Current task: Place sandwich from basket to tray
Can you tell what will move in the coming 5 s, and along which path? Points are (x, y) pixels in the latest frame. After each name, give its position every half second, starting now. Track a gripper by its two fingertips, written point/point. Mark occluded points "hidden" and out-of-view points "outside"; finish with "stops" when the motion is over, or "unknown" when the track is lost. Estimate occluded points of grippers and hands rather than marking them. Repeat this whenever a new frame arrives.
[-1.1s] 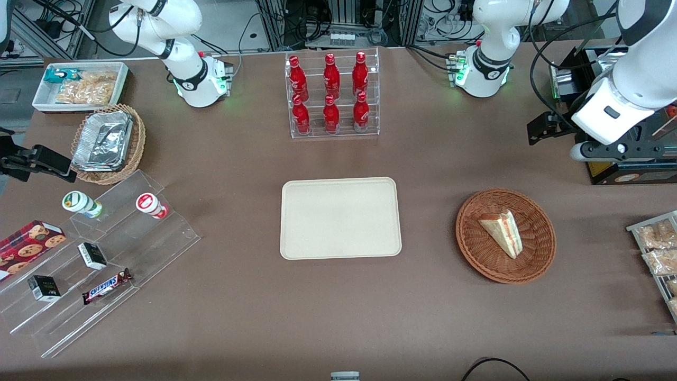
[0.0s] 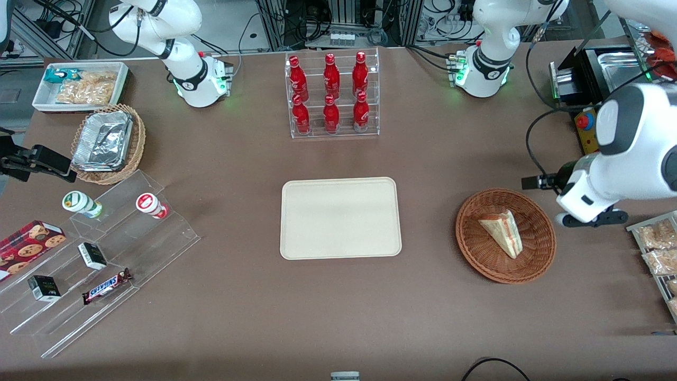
triangular sandwich: (504, 232) (504, 232) (504, 233) (503, 235) (494, 238) (451, 237) (384, 227) (353, 221) (345, 218) stops
gripper: (525, 184)/(561, 181) (499, 213)/(527, 201) (492, 224)/(517, 209) (488, 226)/(505, 213) (496, 227)/(501, 224) (443, 219)/(449, 217) (376, 205)/(381, 204) (345, 198)/(351, 197) (335, 203)/(354, 201) (352, 219)/(383, 212) (438, 205)/(474, 199)

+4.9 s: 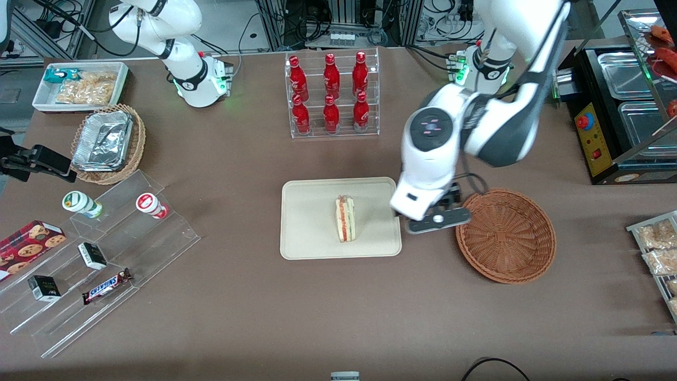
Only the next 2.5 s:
gripper: (409, 216)/(444, 208) (512, 183)/(552, 180) (545, 143)/(590, 138) (546, 137)/(591, 131) stops

